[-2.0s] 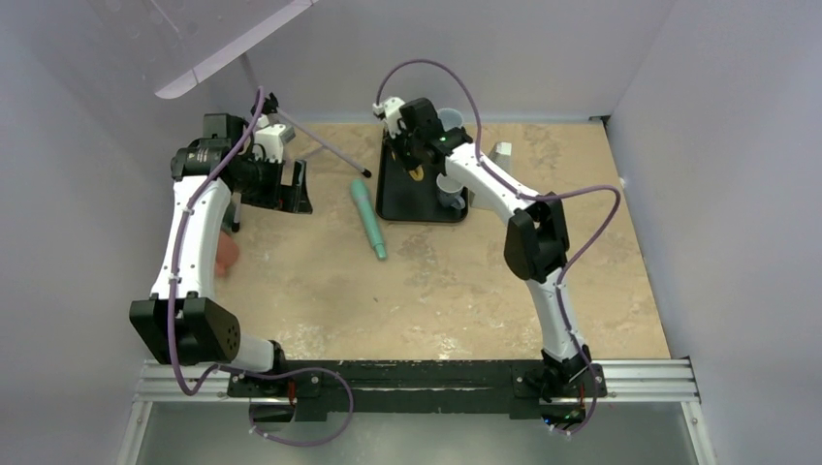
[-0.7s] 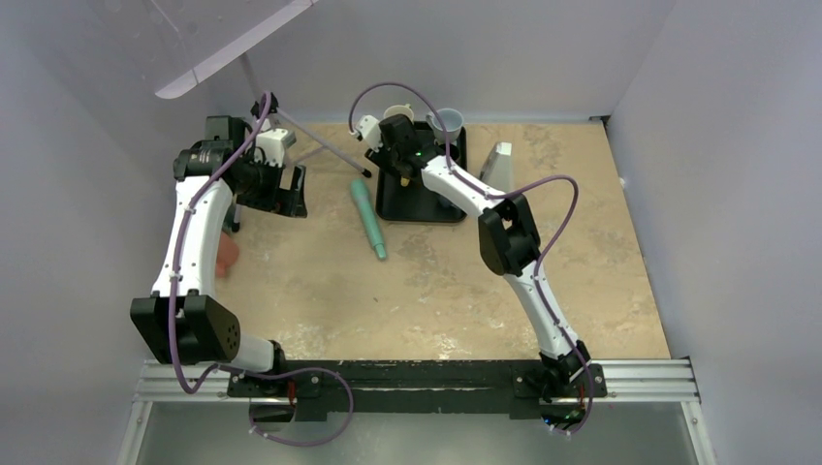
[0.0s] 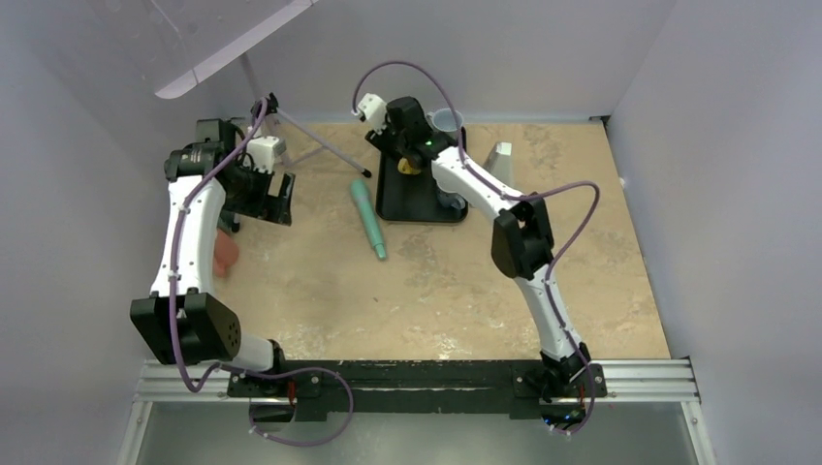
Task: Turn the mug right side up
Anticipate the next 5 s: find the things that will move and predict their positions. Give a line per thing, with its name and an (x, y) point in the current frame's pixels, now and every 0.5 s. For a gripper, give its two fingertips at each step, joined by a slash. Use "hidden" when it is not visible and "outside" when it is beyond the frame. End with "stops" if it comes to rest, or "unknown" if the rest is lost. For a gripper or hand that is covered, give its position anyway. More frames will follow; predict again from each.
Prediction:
pink mug: (225, 252) (225, 252) (225, 252) (235, 249) (290, 211) (337, 168) (352, 153) (391, 168) (421, 185) (423, 190) hidden
yellow mug: (410, 161) (410, 161) (410, 161) (410, 161) (412, 146) hidden hidden hidden hidden (412, 140) (412, 140)
robot's left gripper: (254, 212)/(290, 221) (192, 272)/(233, 272) (201, 270)/(223, 268) (220, 269)/(224, 269) (280, 241)/(284, 242) (337, 193)/(339, 193) (343, 188)/(346, 188) (277, 199)/(309, 203) (271, 212)/(304, 215) stops
robot's right gripper: (390, 145)/(403, 128) (394, 129)/(425, 104) (398, 162)/(428, 138) (397, 168)/(425, 144) (373, 177)/(401, 155) (354, 184)/(372, 166) (351, 162)/(352, 162) (395, 157)/(396, 156) (413, 195)/(414, 194) (414, 192)/(415, 191) (408, 181)/(408, 180)

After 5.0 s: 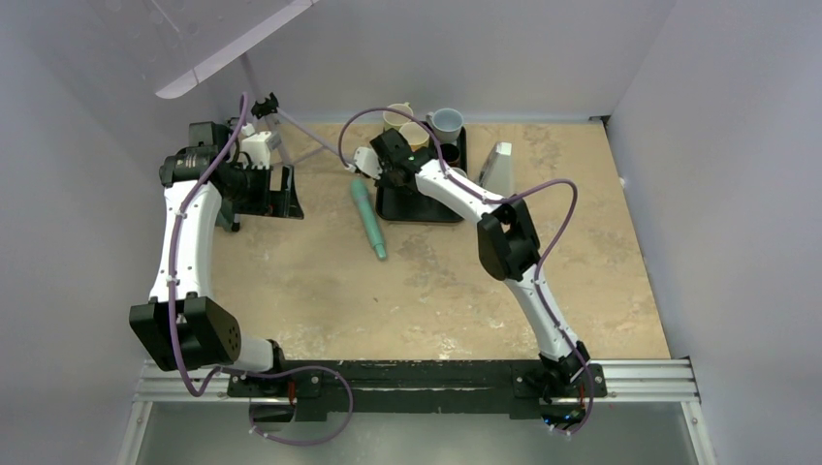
large gray-green mug: (221, 208) (221, 208) (221, 208) (221, 208) (221, 208) (220, 208) (214, 209) (262, 191) (313, 171) (326, 156) (344, 162)
robot's left gripper: (270, 212)/(303, 215) (269, 212)/(302, 215) (264, 213)/(298, 217) (213, 227)/(247, 226) (208, 220)/(230, 217) (217, 221)/(219, 220) (202, 230)/(207, 229) (262, 245)/(266, 245) (307, 200)/(309, 199) (320, 183)/(321, 182) (313, 197)/(331, 196)
robot's right gripper: (407, 180)/(407, 179) (412, 187)/(413, 186) (412, 186)/(416, 171) (409, 153)/(426, 124) (410, 168)/(428, 141) (407, 172)/(424, 144) (404, 172)/(424, 146) (354, 177)/(381, 152) (336, 180)/(358, 162) (326, 181)/(337, 168) (342, 170)/(344, 168)

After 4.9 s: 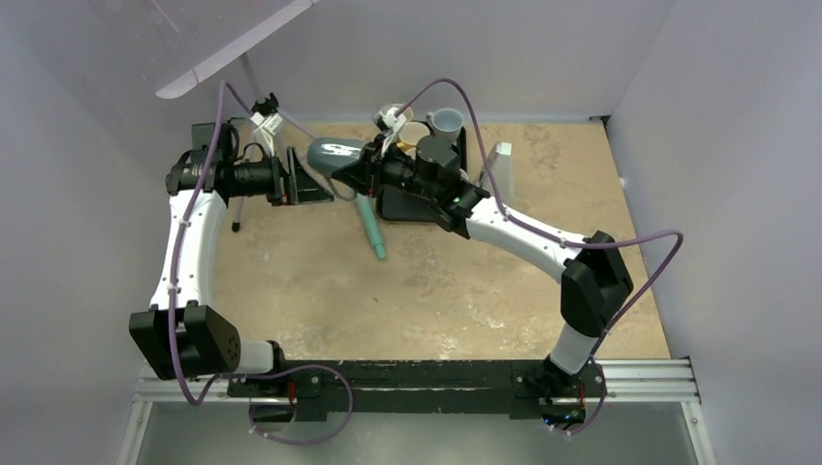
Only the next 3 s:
large gray-green mug: (338, 159) (386, 183) (400, 193) stops
robot's left gripper: (317, 196)/(332, 195) (277, 209)/(307, 207) (276, 210)/(306, 209) (276, 211)/(306, 210) (275, 215)/(306, 217) (281, 222)/(313, 229) (273, 217)/(307, 220)
robot's right gripper: (336, 171)/(338, 169) (395, 189)/(396, 185) (405, 208)/(405, 205) (401, 203)/(404, 188) (408, 161)/(423, 139) (516, 190)/(542, 187) (548, 209)/(574, 213)

